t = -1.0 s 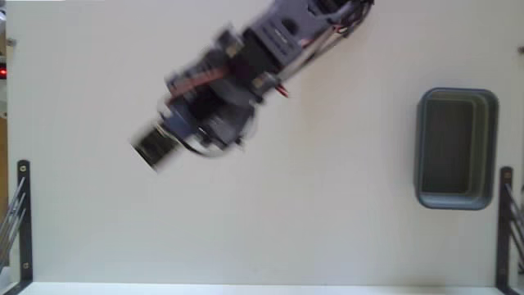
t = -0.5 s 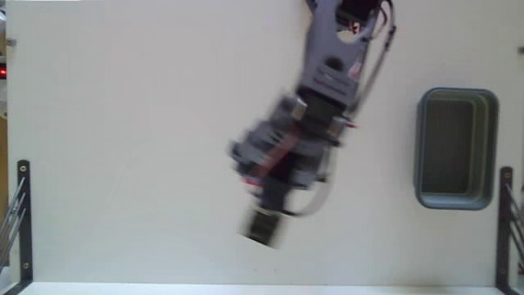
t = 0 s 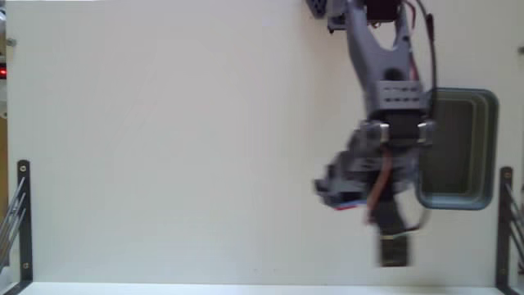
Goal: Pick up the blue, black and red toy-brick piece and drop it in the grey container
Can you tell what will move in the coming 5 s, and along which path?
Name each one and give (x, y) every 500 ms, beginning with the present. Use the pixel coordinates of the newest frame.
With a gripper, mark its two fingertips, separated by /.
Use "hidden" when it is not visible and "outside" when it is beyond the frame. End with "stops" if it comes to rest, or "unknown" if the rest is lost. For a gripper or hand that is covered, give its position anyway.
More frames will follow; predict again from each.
blue, black and red toy-brick piece: (349, 195) (429, 184) (465, 165) (458, 149) (450, 132) (443, 116) (443, 116) (443, 116) hidden hidden (443, 116)
gripper: (366, 197)/(364, 160) (447, 179)/(430, 145) (483, 158)/(458, 128) (484, 157)/(449, 114) (487, 155)/(437, 94) (487, 155)/(437, 94) (486, 154)/(436, 93) (470, 154)/(426, 90) (442, 156)/(407, 89) (408, 148)/(385, 78) (377, 134)/(366, 64)

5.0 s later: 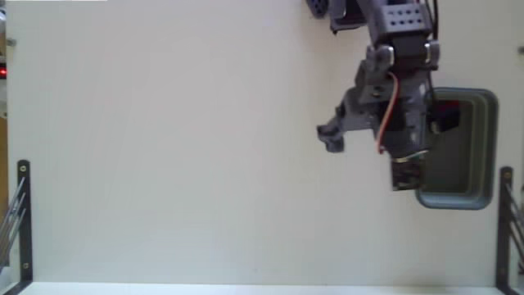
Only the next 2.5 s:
gripper: (377, 134)/(366, 64) (358, 123)/(356, 55) (355, 120)/(355, 53) stops

